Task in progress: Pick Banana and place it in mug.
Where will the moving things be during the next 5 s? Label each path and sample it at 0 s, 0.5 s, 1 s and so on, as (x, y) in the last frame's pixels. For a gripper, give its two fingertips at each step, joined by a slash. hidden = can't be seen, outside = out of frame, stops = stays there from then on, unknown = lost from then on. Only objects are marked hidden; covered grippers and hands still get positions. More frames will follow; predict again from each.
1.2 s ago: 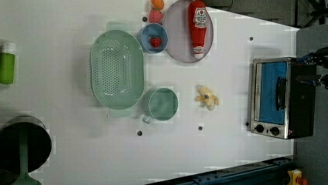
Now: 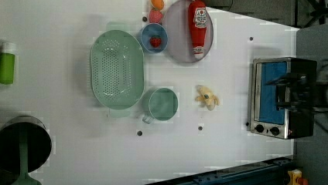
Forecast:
yellow peeled toy banana: (207, 98) (207, 98) (207, 98) (207, 97) (209, 97) (221, 99) (258, 102) (272, 104) (236, 115) (187, 124) (167, 116)
black robot gripper: (265, 84)/(276, 105) (237, 87)/(248, 104) (214, 90)/(226, 105) (204, 93)/(215, 106) (206, 92)/(216, 100) (218, 94)/(229, 102) (255, 95)/(268, 104) (269, 95)/(285, 107) (233, 107)/(249, 118) (185, 116)/(199, 127) (165, 109)/(178, 121)

